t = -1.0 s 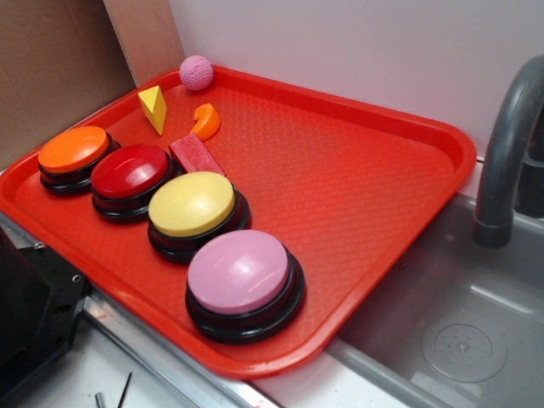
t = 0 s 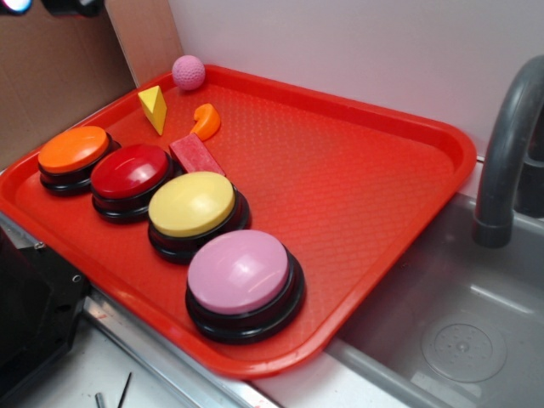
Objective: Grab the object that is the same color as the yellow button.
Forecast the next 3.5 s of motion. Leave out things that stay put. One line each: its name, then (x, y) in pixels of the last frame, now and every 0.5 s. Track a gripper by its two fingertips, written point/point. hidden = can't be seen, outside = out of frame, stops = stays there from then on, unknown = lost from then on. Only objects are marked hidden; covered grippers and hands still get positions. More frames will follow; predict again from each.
yellow triangular block: (154, 108) (154, 108) (154, 108) (155, 108) (159, 105) (145, 114) (151, 80) (159, 45)
robot's right gripper: (28, 15)/(90, 16) (75, 55)/(140, 47) (109, 85)/(168, 74) (135, 100)/(189, 91) (137, 117)/(186, 106) (134, 126)/(163, 119) (139, 97)/(171, 92) (163, 35)/(198, 30)

